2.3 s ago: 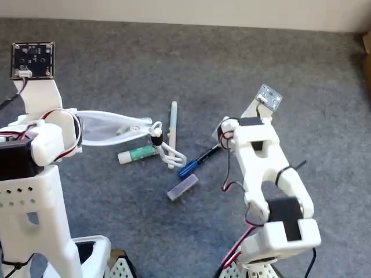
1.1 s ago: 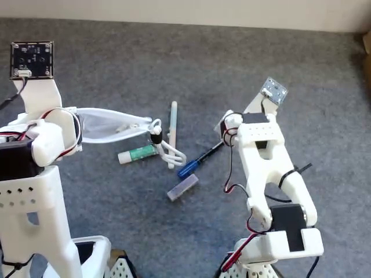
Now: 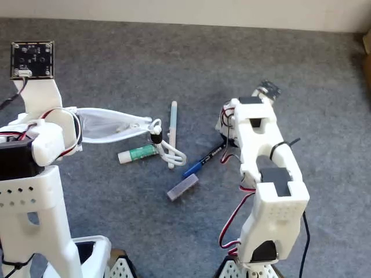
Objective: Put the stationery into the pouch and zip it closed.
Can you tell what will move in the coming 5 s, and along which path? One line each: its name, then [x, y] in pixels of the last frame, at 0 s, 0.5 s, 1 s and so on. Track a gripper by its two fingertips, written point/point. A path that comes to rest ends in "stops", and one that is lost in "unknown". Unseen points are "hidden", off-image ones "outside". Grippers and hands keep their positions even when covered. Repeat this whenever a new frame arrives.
blue and black pen: [211, 155] [212, 147] [212, 147] [212, 146] [210, 148] [209, 145] [195, 135] [170, 117] [155, 94] [146, 78] [140, 74]
translucent white zipper pouch: [110, 126] [110, 126] [110, 125] [108, 123] [108, 123] [108, 123] [108, 123] [108, 122] stops
right gripper: [225, 140]/[232, 145] [226, 131]/[231, 136] [227, 130]/[232, 135] [228, 126]/[233, 131] [225, 123]/[231, 128] [223, 118]/[230, 122] [210, 103]/[220, 106] [181, 86]/[194, 85] [166, 68]/[185, 65] [156, 57]/[177, 53] [145, 59]/[166, 53]

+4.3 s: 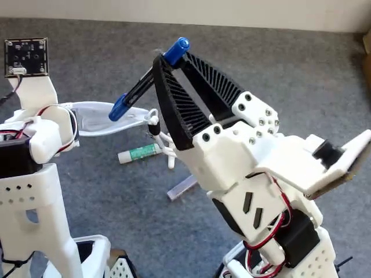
blue and black pen: [148, 80] [142, 76] [132, 76] [105, 94] [102, 108] [101, 110] hidden [110, 125] [108, 123] [104, 122] [106, 126]
translucent white zipper pouch: [107, 119] [107, 119] [107, 119] [107, 120] [107, 118] [107, 118] [107, 119] [107, 119] [104, 118] [100, 121] [101, 126]
left gripper: [75, 123]/[75, 116] [75, 123]/[75, 116] [75, 124]/[75, 117] [75, 124]/[75, 117] [75, 125]/[75, 118] [76, 125]/[76, 118] [76, 125]/[76, 118] [76, 125]/[76, 118] [72, 125]/[72, 118] [68, 128]/[67, 121] [70, 133]/[68, 126]
right gripper: [160, 57]/[182, 53] [149, 58]/[170, 53] [133, 62]/[153, 56] [98, 76]/[111, 70] [84, 94]/[93, 85] [85, 92]/[98, 75] [85, 92]/[99, 72] [120, 61]/[138, 45] [162, 32]/[184, 19] [181, 42]/[202, 35] [174, 81]/[192, 78]

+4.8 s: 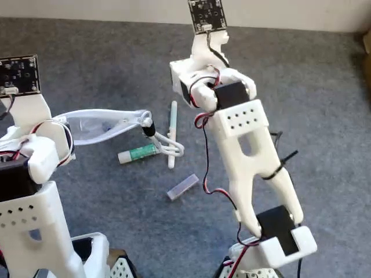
pastel pen: [173, 135] [173, 135] [173, 135] [173, 135] [174, 135] [174, 135] [175, 134] [178, 133] [180, 131] [184, 123] [187, 122]
right gripper: [176, 74]/[194, 71] [171, 91]/[188, 88] [165, 107]/[182, 105] [163, 116]/[178, 114] [165, 115]/[178, 113] [167, 113]/[177, 112] [170, 111]/[178, 110] [172, 108]/[180, 107] [175, 105]/[182, 104] [179, 96]/[187, 95] [183, 92]/[191, 91]

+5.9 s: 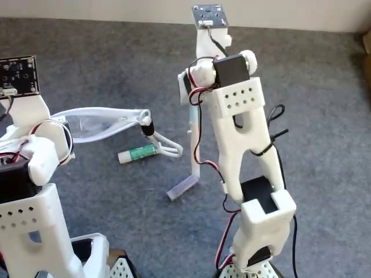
pastel pen: [194, 130] [189, 137] [179, 140] [162, 144] [151, 149] [152, 142] [140, 127] [126, 118] [108, 128] [102, 129] [95, 127]
right gripper: [188, 95]/[197, 94] [182, 102]/[193, 100] [173, 108]/[186, 105] [157, 117]/[172, 113] [151, 130]/[166, 123] [165, 136]/[177, 126] [154, 123]/[165, 114] [134, 111]/[149, 105] [114, 125]/[126, 116] [112, 127]/[124, 113] [112, 127]/[126, 111]

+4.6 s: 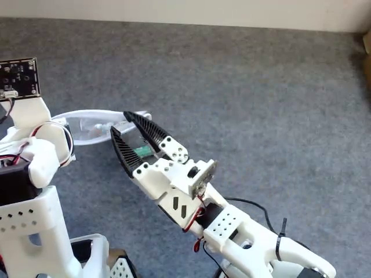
pastel pen: [101, 129] [93, 126] stops
right gripper: [112, 127]/[125, 112] [112, 127]/[126, 111] [108, 138]/[121, 122] [113, 136]/[126, 121] [126, 150]/[140, 137] [148, 169]/[164, 160] [161, 174]/[177, 171] [171, 175]/[187, 178] [177, 176]/[193, 182] [178, 178]/[193, 185] [182, 183]/[194, 189]

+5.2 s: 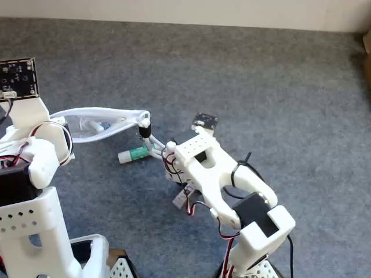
lilac rectangular eraser: [185, 194] [182, 188] [183, 186] [181, 175] [180, 168] [181, 166] [179, 157] [175, 147] [176, 139] [182, 128] [194, 123]
right gripper: [184, 185]/[195, 191] [178, 179]/[190, 182] [178, 179]/[190, 181] [176, 166]/[188, 167] [175, 158]/[187, 159] [175, 154]/[188, 155] [173, 145]/[188, 144] [173, 135]/[190, 136] [174, 128]/[192, 129] [182, 123]/[199, 118] [194, 122]/[209, 110]

